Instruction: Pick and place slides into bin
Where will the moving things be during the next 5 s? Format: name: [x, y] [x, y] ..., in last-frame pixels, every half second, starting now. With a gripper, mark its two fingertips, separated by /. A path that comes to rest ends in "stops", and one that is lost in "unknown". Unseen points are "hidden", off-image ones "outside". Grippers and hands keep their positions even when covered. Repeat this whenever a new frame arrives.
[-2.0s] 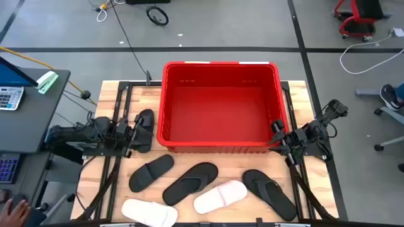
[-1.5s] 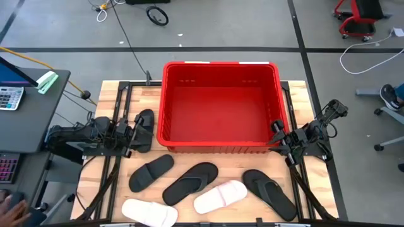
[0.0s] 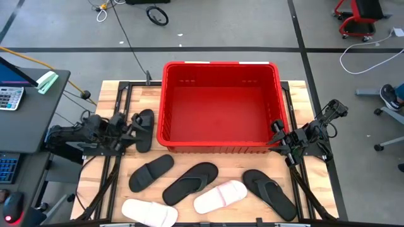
left gripper: [149, 131]/[145, 141] [149, 105]/[148, 116] [149, 93]/[149, 103] [137, 114]/[131, 124] [143, 128]/[137, 138] [143, 127]/[138, 137] [144, 125]/[140, 137] [145, 126]/[141, 136] [145, 126]/[142, 135] [146, 126]/[143, 134] [145, 124]/[144, 129]
right gripper: [268, 149]/[268, 143] [273, 146]/[272, 139] [287, 138]/[284, 131] [298, 125]/[296, 118] [269, 117]/[269, 110] [261, 124]/[261, 117] [252, 130]/[252, 124] stops

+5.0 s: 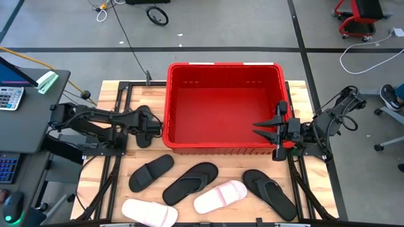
black slide sandal: [144, 127] [144, 114] [167, 83] [188, 92] [190, 102] [187, 106] stops
left gripper: [145, 124]/[144, 129] [145, 112]/[145, 116] [167, 78]/[167, 83] [189, 89]/[188, 93] [193, 98]/[191, 102] [191, 100]/[189, 107] [202, 90]/[198, 100] [179, 68]/[179, 74] [162, 87]/[161, 91] [150, 134]/[145, 136] [151, 147]/[145, 150]
right gripper: [252, 131]/[252, 124] [252, 131]/[252, 124] [252, 131]/[252, 125] [252, 131]/[252, 125] [251, 134]/[251, 128] [252, 140]/[251, 134] [254, 149]/[252, 143] [224, 158]/[222, 152] [208, 164]/[206, 159] [201, 168]/[198, 164] [208, 182]/[205, 177]

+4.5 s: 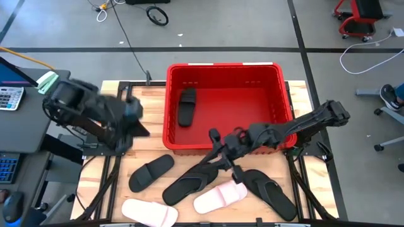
black slide sandal: [151, 173] [151, 173] [151, 173] [150, 173] [145, 174] [159, 158] [185, 130] [211, 103] [218, 92] [213, 92] [210, 94]
left gripper: [150, 134]/[145, 136] [151, 147]/[145, 150] [152, 160]/[146, 164] [152, 170]/[146, 174] [149, 171]/[145, 174] [161, 155]/[159, 158] [184, 128]/[184, 131] [207, 101]/[208, 105] [215, 90]/[217, 94] stops
right gripper: [201, 168]/[198, 164] [208, 182]/[205, 177] [215, 196]/[212, 191] [221, 208]/[218, 202] [223, 208]/[220, 203] [234, 196]/[232, 190] [252, 176]/[250, 169] [271, 155]/[269, 148] [278, 146]/[276, 139] stops

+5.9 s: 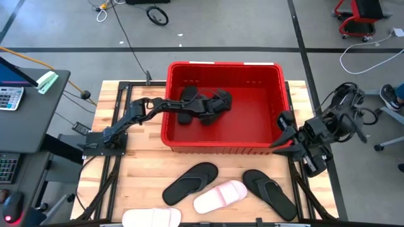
black slide sandal: [215, 108] [218, 107] [222, 105] [223, 104] [223, 104] [223, 104] [223, 104] [223, 104] [223, 104] [218, 101] [214, 99]
left gripper: [218, 103]/[220, 107] [221, 96]/[224, 101] [224, 89]/[228, 95] [224, 78]/[228, 85] [219, 61]/[222, 66] [214, 44]/[216, 47] [212, 39]/[214, 42] stops
right gripper: [272, 152]/[270, 147] [274, 138]/[272, 132] [276, 123]/[275, 117] [273, 112]/[272, 105] [262, 104]/[261, 99] [252, 97]/[250, 93] [243, 98]/[242, 95] [235, 101]/[234, 98] [227, 102]/[225, 99] [221, 100]/[219, 96] [220, 96]/[219, 93]

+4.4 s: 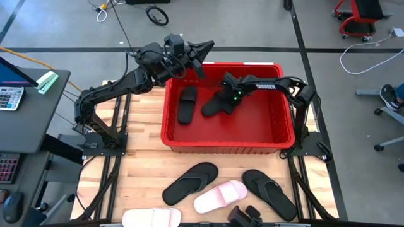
black slide sandal: [219, 102] [215, 100] [210, 98] stops
left gripper: [213, 40]/[215, 44] [213, 40]/[215, 44] [213, 40]/[215, 44] [213, 42]/[215, 45] [206, 55]/[207, 58] [204, 69]/[204, 73] [207, 78]/[208, 83] [211, 87]/[211, 93] [212, 90]/[212, 97] stops
right gripper: [221, 100]/[220, 97] [220, 97]/[219, 94] [219, 93]/[218, 90] [222, 91]/[221, 88] [233, 82]/[232, 79] [242, 79]/[241, 75] [245, 82]/[245, 78] [248, 86]/[248, 82] stops

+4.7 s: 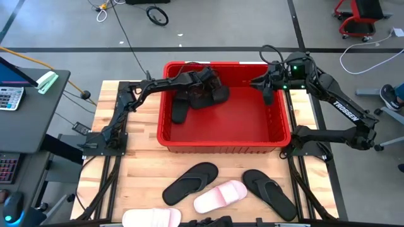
black slide sandal: [210, 98] [212, 97] [215, 96] [218, 98] [214, 105] [205, 102] [202, 100] [205, 101] [207, 103] stops
left gripper: [210, 91]/[211, 97] [213, 90]/[214, 95] [216, 89]/[216, 94] [220, 92]/[220, 96] [217, 100]/[218, 103] [208, 98]/[210, 101] [205, 95]/[208, 98] [207, 95]/[209, 98] [209, 90]/[211, 95] [211, 83]/[213, 91] [224, 95]/[225, 103]
right gripper: [249, 86]/[250, 81] [250, 85]/[251, 80] [251, 83]/[252, 79] [252, 81]/[253, 77] [253, 81]/[255, 77] [253, 87]/[255, 82] [253, 91]/[254, 86] [254, 92]/[255, 87] [255, 94]/[256, 89] [256, 96]/[258, 91] [286, 129]/[284, 123]

